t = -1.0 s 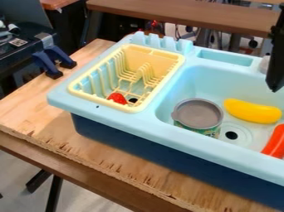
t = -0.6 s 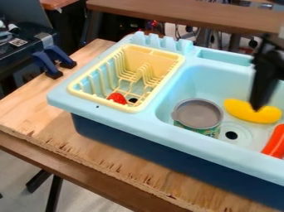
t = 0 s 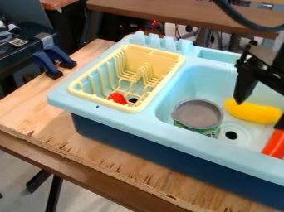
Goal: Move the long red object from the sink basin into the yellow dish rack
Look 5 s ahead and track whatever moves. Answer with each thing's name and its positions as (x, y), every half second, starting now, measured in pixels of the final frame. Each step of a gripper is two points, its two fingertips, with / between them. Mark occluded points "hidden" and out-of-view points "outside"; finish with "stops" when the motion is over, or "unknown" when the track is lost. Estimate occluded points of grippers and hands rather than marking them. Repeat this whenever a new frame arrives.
red toy sausage: (276, 145) (276, 145) (276, 145) (276, 145) (273, 144) (263, 141) (269, 137) (280, 94) (227, 35) (175, 53) (133, 68)
black robot gripper: (239, 104)/(276, 128) (242, 106)/(281, 126) (239, 120)/(279, 138) (236, 134)/(277, 150) (240, 143)/(278, 158) (242, 150)/(274, 162) (255, 138)/(279, 150) (273, 88)/(282, 98) (215, 36)/(246, 45) (167, 53)/(192, 61) (127, 66)/(148, 73)

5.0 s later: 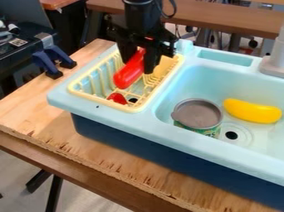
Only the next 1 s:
red toy sausage: (133, 68) (132, 83) (136, 93)
black robot gripper: (127, 66)/(148, 73) (127, 79)/(148, 86) (129, 91)/(149, 96)

